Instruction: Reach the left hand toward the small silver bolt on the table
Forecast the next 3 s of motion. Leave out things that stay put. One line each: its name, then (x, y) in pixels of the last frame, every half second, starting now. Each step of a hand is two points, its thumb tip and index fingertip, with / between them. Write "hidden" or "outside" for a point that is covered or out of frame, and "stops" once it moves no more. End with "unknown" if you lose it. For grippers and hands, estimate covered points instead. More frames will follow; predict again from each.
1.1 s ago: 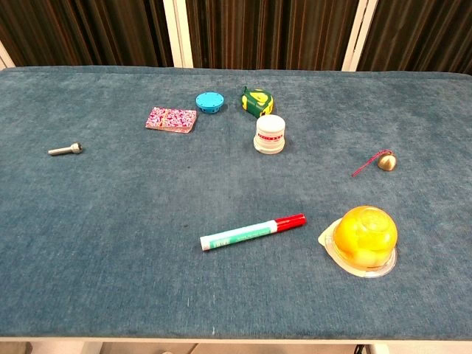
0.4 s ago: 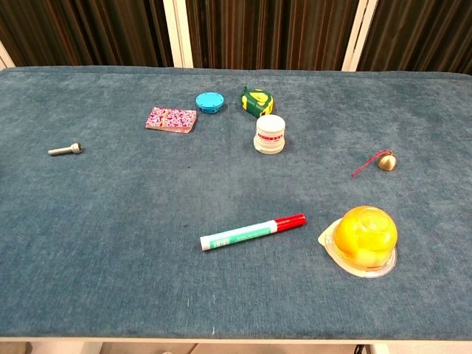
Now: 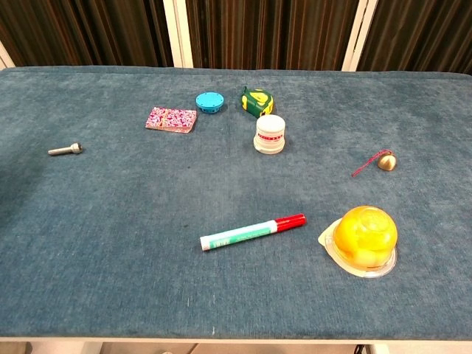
small silver bolt: (66, 150) (66, 150) (66, 150) (66, 150) (66, 150) (67, 142) (54, 67)
left robot hand: outside (32, 144)/(42, 116) (52, 146)/(60, 128) (60, 152)/(62, 138) (63, 157)/(64, 146) (65, 148)/(64, 138) (50, 74)/(50, 61)

